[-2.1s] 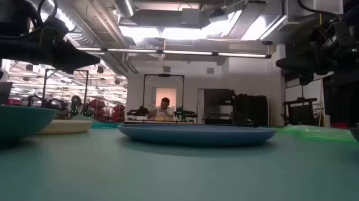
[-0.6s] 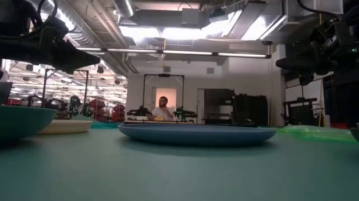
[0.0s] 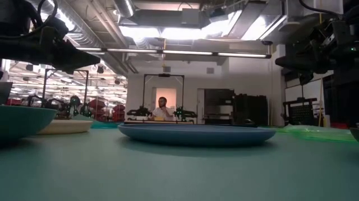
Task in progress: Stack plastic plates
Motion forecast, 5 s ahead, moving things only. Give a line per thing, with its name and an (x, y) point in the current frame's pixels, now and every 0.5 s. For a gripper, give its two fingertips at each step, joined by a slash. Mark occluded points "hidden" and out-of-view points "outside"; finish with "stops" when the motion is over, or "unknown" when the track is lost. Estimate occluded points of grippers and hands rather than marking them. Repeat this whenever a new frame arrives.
teal green plate: (17, 122) (17, 122) (17, 122) (17, 122) (17, 122) (17, 122) (17, 122) (17, 122) (17, 122) (19, 122) (26, 120)
robot's left gripper: (99, 62)/(99, 62) (100, 58)/(100, 58) (101, 47)/(101, 47) (100, 47)/(100, 47) (99, 50)/(99, 50) (98, 58)/(98, 58) (98, 61)/(98, 61) stops
robot's right gripper: (278, 60)/(278, 61) (278, 60)/(278, 60) (267, 50)/(267, 51) (240, 20)/(240, 20) (188, 30)/(188, 30) (126, 43)/(126, 44) (70, 54)/(80, 67) (45, 78)/(66, 91) (38, 79)/(58, 92) (36, 104)/(58, 116) (38, 117)/(45, 121)

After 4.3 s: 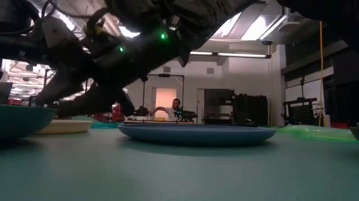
teal green plate: (17, 122) (23, 121) (30, 119) (36, 117) (63, 91) (90, 64) (157, 98) (190, 116) (192, 117) (192, 121) (192, 121)
robot's right gripper: (34, 92)/(56, 105) (32, 114)/(52, 125) (42, 117)/(44, 118) (50, 74)/(50, 74) (88, 63)/(88, 63) (141, 60)/(141, 60) (190, 83)/(190, 83) (206, 106)/(206, 106) (207, 108)/(207, 108) (210, 103)/(214, 106) (239, 73)/(240, 78)

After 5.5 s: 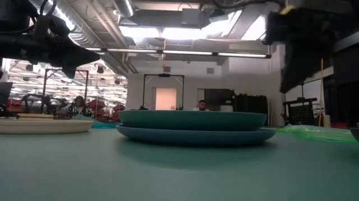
dark gray plate: (356, 135) (356, 135) (357, 135) hidden (353, 133) (347, 141) (335, 137) (292, 40) (261, 57) (221, 89) (196, 109)
robot's right gripper: (286, 82)/(285, 88) (350, 90)/(349, 100) outside outside outside outside outside (301, 75)/(301, 75) (244, 71)/(244, 71) (220, 91)/(220, 91) (217, 111)/(217, 112)

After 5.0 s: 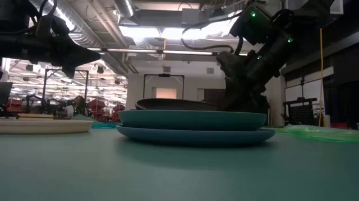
cream plate: (43, 126) (43, 126) (43, 126) (43, 126) (43, 126) (43, 126) (43, 126) (43, 126) (43, 126) (43, 126) (71, 109)
robot's left gripper: (100, 58)/(100, 58) (100, 57)/(100, 57) (101, 61)/(101, 61) (101, 56)/(98, 49) (102, 68)/(99, 63) (85, 81)/(80, 77) (53, 103)/(44, 100) (52, 119)/(45, 121) (48, 120)/(43, 123) (45, 131)/(41, 133) (61, 114)/(60, 114)
robot's right gripper: (217, 111)/(217, 112) (215, 111)/(218, 114) (213, 66)/(217, 71) (191, 51)/(196, 57) (190, 56)/(194, 61) (191, 62)/(196, 66) stops

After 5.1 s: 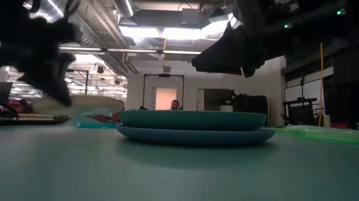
cream plate: (77, 105) (141, 71) (181, 92) (187, 109) hidden hidden hidden hidden hidden hidden hidden
robot's left gripper: (71, 103)/(71, 103) (127, 66)/(127, 66) (174, 95)/(174, 96) (185, 109)/(183, 111) (171, 78)/(168, 80) (130, 59)/(123, 57) (119, 89)/(114, 89) (126, 58)/(120, 56) (127, 61)/(122, 59) stops
robot's right gripper: (193, 57)/(197, 62) (232, 31)/(232, 42) outside/(289, 6) (280, 4)/(276, 19) (271, 2)/(268, 16) (258, 15)/(258, 26) (231, 70)/(234, 72) (293, 77)/(291, 82) (327, 113)/(329, 112) (314, 129)/(317, 124) (312, 137)/(315, 132)

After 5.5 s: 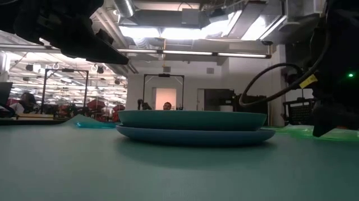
translucent green plate: (326, 134) (290, 117) (254, 100) (210, 80) (191, 93) hidden hidden hidden hidden hidden hidden
robot's left gripper: (128, 62)/(123, 60) (119, 60)/(112, 58) (113, 57)/(106, 55) (113, 57)/(106, 55) (113, 57)/(106, 55) (113, 57)/(106, 55) (112, 56)/(105, 53) (102, 85)/(100, 86) (102, 104)/(103, 107) (97, 113)/(97, 117) (95, 118)/(94, 122)
robot's right gripper: (316, 134)/(316, 134) (295, 117)/(295, 117) (260, 81)/(260, 81) (225, 53)/(225, 53) (205, 68)/(205, 68) (198, 92)/(198, 92) (196, 85)/(197, 87) (191, 46)/(194, 52) (185, 59)/(189, 65) stops

